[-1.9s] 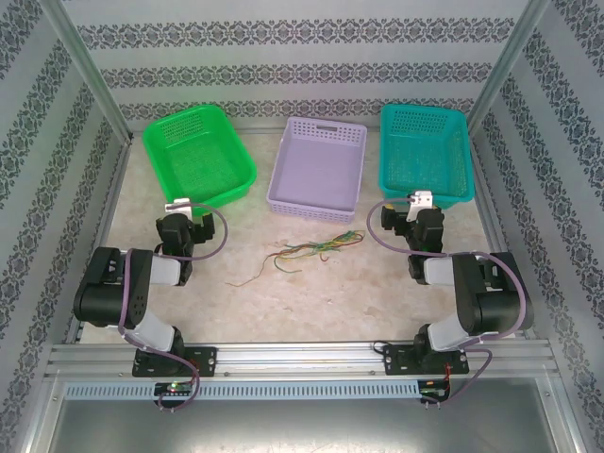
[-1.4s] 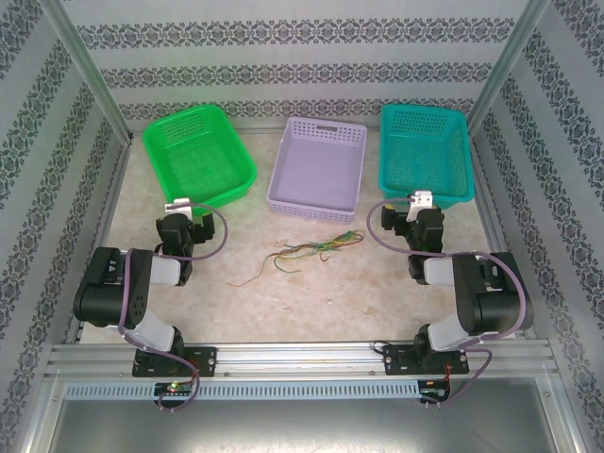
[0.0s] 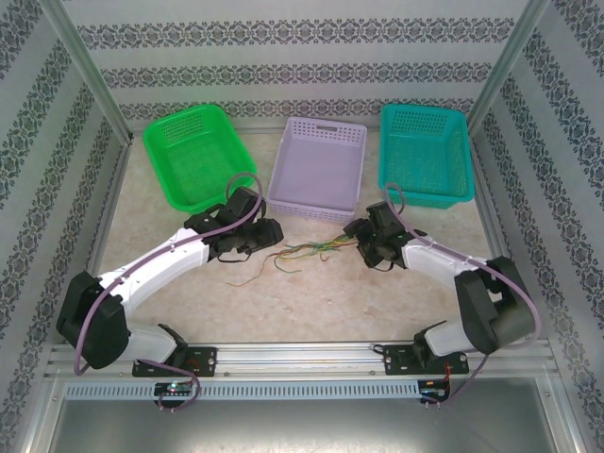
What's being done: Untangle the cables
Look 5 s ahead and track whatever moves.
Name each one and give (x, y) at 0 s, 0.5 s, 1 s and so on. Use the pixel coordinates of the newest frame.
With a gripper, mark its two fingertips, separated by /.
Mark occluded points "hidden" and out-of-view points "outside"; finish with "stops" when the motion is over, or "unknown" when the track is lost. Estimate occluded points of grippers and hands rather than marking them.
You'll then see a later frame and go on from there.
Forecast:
red cable: (326, 244) (321, 241) (319, 235) (322, 226) (321, 229) (316, 222) (311, 212) (308, 218) (308, 227) (309, 218) (309, 208)
green cable: (327, 243) (322, 241) (321, 234) (325, 225) (323, 227) (316, 221) (310, 213) (308, 218) (309, 224) (308, 216) (308, 204)
green cable: (311, 251) (308, 248) (307, 240) (311, 233) (311, 233) (309, 224) (306, 213) (307, 218) (308, 225) (307, 216) (306, 203)
yellow cable: (297, 255) (296, 249) (295, 242) (300, 236) (302, 235) (301, 225) (301, 212) (302, 214) (304, 220) (303, 212) (303, 200)
yellow-green cable: (311, 249) (306, 245) (305, 238) (308, 231) (308, 232) (305, 222) (301, 210) (302, 212) (304, 219) (302, 210) (301, 196)
robot's left gripper: (265, 241)/(278, 236) (268, 242)/(280, 236) (270, 251)/(287, 234) (293, 250)/(300, 216) (300, 237)/(300, 237) (295, 223)/(296, 222) (284, 211)/(285, 210) (295, 206)/(297, 206) (298, 209)/(300, 209) (296, 205)/(298, 205) (271, 185)/(288, 180)
robot's right gripper: (349, 233)/(361, 253) (344, 237)/(348, 246) (348, 238)/(348, 239) (343, 223)/(343, 223) (332, 227)/(333, 227) (331, 234)/(331, 235) (332, 207)/(341, 221) (311, 216)/(321, 206) (297, 229)/(304, 220) (303, 217)/(303, 217) (305, 210)/(305, 210)

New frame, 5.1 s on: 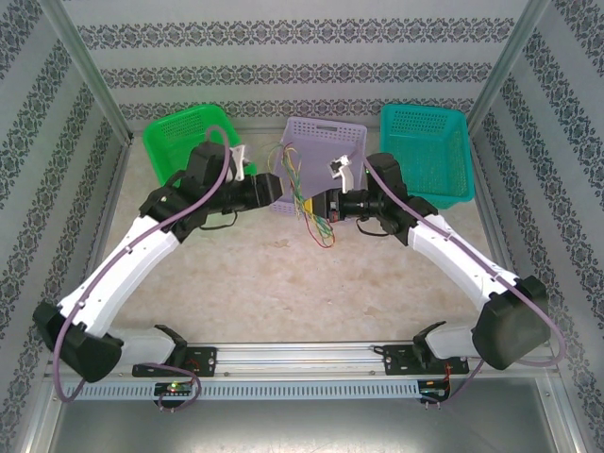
red cable: (310, 206) (300, 214) (305, 217) (302, 218) (304, 217) (311, 223) (323, 240) (316, 250) (304, 257) (297, 255) (294, 256)
green cable: (308, 202) (301, 211) (304, 214) (302, 216) (302, 214) (308, 214) (307, 219) (302, 229) (297, 241) (297, 243) (301, 242)
green cable: (306, 201) (300, 210) (304, 213) (301, 215) (300, 213) (304, 214) (303, 218) (299, 229) (294, 241) stops
yellow cable: (303, 197) (297, 207) (301, 210) (297, 212) (297, 211) (301, 214) (302, 220) (298, 231) (293, 243) stops
yellow-green cable: (300, 193) (293, 203) (298, 208) (293, 209) (291, 210) (288, 212) (281, 219) (276, 228) (272, 239) stops
robot's left gripper: (265, 191)/(281, 187) (277, 212)/(291, 202) (275, 213)/(288, 198) (285, 210)/(288, 205) (275, 211)/(275, 211) (255, 209)/(255, 209) (222, 217)/(222, 217) (222, 224)/(223, 223) (219, 225)/(232, 200) (267, 250)/(279, 223) (275, 236)/(276, 235)
robot's right gripper: (306, 205)/(306, 205) (299, 213)/(299, 213) (303, 218)/(304, 218) (301, 220)/(301, 220) (308, 218)/(308, 218) (319, 225)/(319, 225) (335, 223)/(335, 223) (331, 236)/(332, 235) (313, 248)/(314, 248) (297, 243)/(298, 243) (299, 237)/(307, 230)

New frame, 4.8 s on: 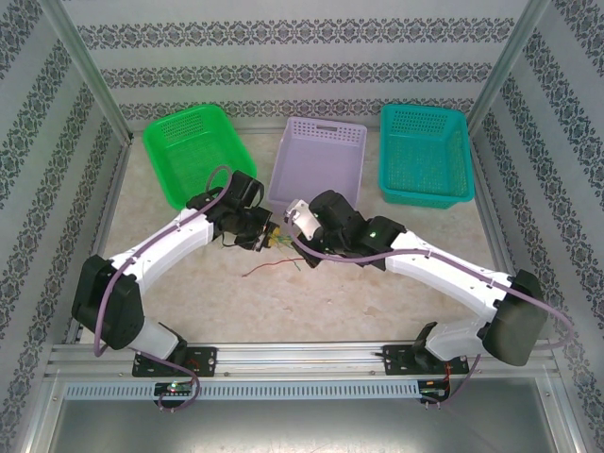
red cable: (293, 256) (296, 257) (297, 255) (299, 253) (294, 259) (292, 262) (296, 258) (302, 254) (302, 253) (307, 248) (310, 248)
green cable: (300, 244) (303, 239) (305, 236) (306, 233) (299, 241) (295, 245) (300, 240) (305, 236) stops
robot's left gripper: (275, 240)/(277, 235) (269, 234)/(270, 232) (270, 231)/(271, 230) (272, 229)/(272, 228) (283, 230)/(283, 228) (262, 241)/(263, 239) (272, 234)/(272, 232) (276, 230)/(276, 229) (278, 230)/(279, 228) (273, 234)/(273, 233) (270, 249)/(283, 224)
robot's right gripper: (295, 242)/(295, 242) (343, 208)/(357, 208) (347, 238)/(350, 248) (327, 238)/(328, 244) (356, 219)/(356, 220) (394, 209)/(395, 210) (335, 239)/(339, 251) (335, 242)/(337, 253) (327, 235)/(327, 235) (333, 232)/(333, 233) (337, 234)/(337, 235)

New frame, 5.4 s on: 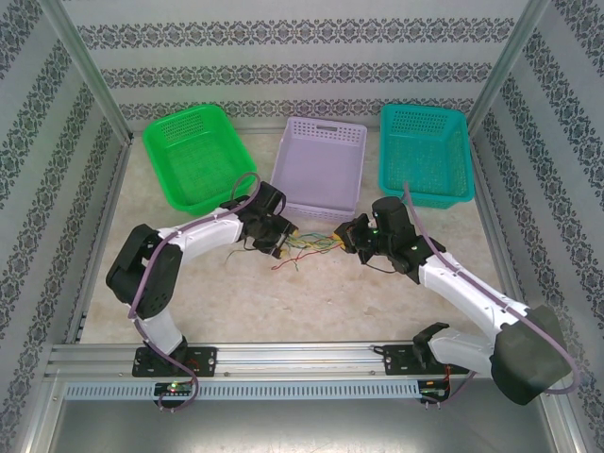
red cable: (311, 249) (335, 243) (376, 201) (363, 201) (351, 201) (343, 201) (336, 201) (328, 201) (317, 202) (312, 202) (327, 197)
green cable: (309, 240) (297, 240) (287, 254) (282, 255) stops
green cable: (304, 244) (292, 247) (280, 260) (278, 265) stops
yellow cable: (299, 243) (285, 246) (274, 258) (271, 260) stops
yellow-green cable: (282, 244) (268, 248) (255, 259) stops
robot's left gripper: (285, 250)/(294, 236) (270, 239)/(271, 238) (256, 248)/(257, 247) (256, 238)/(272, 221) (303, 201)/(314, 176) (323, 199)/(326, 183) (323, 190)/(323, 190) (317, 174)/(317, 174) (315, 173)/(315, 173) (313, 139)/(313, 139) (301, 124)/(320, 104)
robot's right gripper: (334, 234)/(334, 235) (369, 225)/(369, 226) (392, 178)/(392, 179) (392, 158)/(393, 159) (349, 176)/(350, 176) (326, 192)/(327, 192) (325, 192)/(326, 192) (325, 216)/(335, 211) (322, 210)/(322, 210) (313, 217)/(313, 217) (343, 196)/(344, 196)

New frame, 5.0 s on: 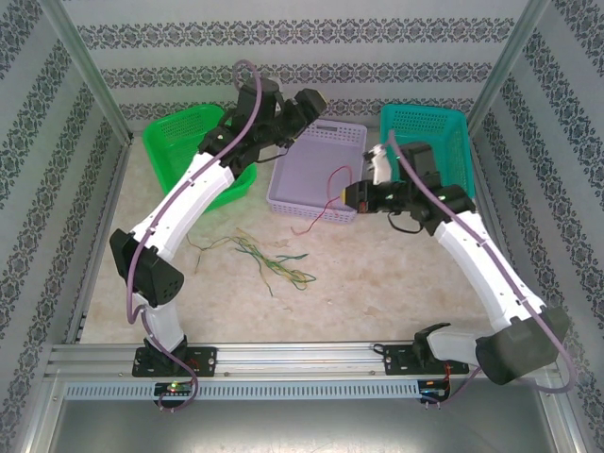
red cable: (327, 197) (404, 142) (410, 156) (416, 174) (417, 180) stops
green cable: (278, 257) (278, 257) (278, 257) (278, 257) (278, 257) (278, 257) (278, 257) (285, 255) (313, 232) (340, 198) (335, 197)
robot's left gripper: (302, 124)/(320, 104) (278, 139)/(299, 120) (279, 163)/(300, 145) (266, 182)/(288, 164) (227, 258)/(243, 244) (243, 261)/(255, 250) (243, 258)/(255, 248) (242, 257)/(256, 246) (245, 254)/(246, 253) (244, 250)/(252, 244) (260, 188)/(280, 171)
robot's right gripper: (342, 197)/(343, 197) (414, 142)/(415, 142) (444, 111)/(444, 111) (427, 149)/(437, 161) (346, 198)/(357, 201) (295, 272)/(307, 260) (293, 266)/(304, 251) (299, 258)/(300, 258) (331, 235)/(332, 235) (363, 218)/(364, 218) (345, 211)/(346, 211)

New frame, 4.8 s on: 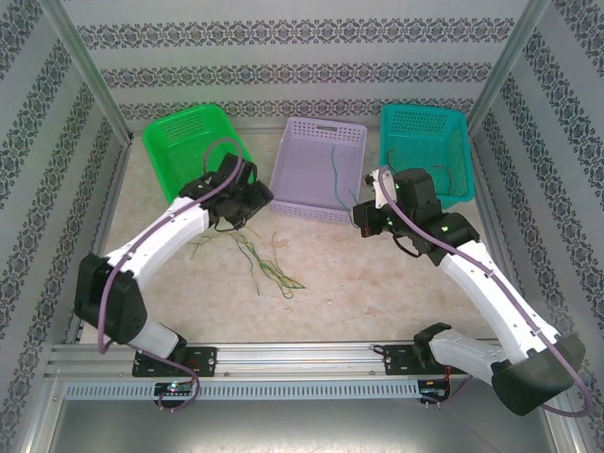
green cable: (342, 194) (325, 201) (318, 204) (323, 197) (291, 181) (234, 173) (205, 179) (201, 186) stops
green cable: (267, 269) (267, 269) (267, 269) (267, 269) (267, 269) (267, 269) (267, 269) (267, 269) (267, 269) (277, 262) (303, 246)
robot's left gripper: (248, 216)/(266, 200) (292, 191)/(312, 178) (303, 190)/(303, 190) (294, 202)/(294, 202) (247, 166)/(247, 166) (182, 148)/(182, 148) (170, 143)/(194, 134) (214, 213)/(230, 201) (244, 261)/(255, 252) (247, 255)/(258, 247) (247, 251)/(249, 250)
robot's right gripper: (354, 212)/(354, 212) (333, 209)/(334, 209) (331, 202)/(332, 202) (348, 199)/(348, 199) (367, 177)/(378, 189) (353, 178)/(367, 186) (348, 179)/(364, 185) (310, 226)/(325, 221) (284, 285)/(294, 277) (286, 287)/(288, 285) (292, 271)/(292, 271)

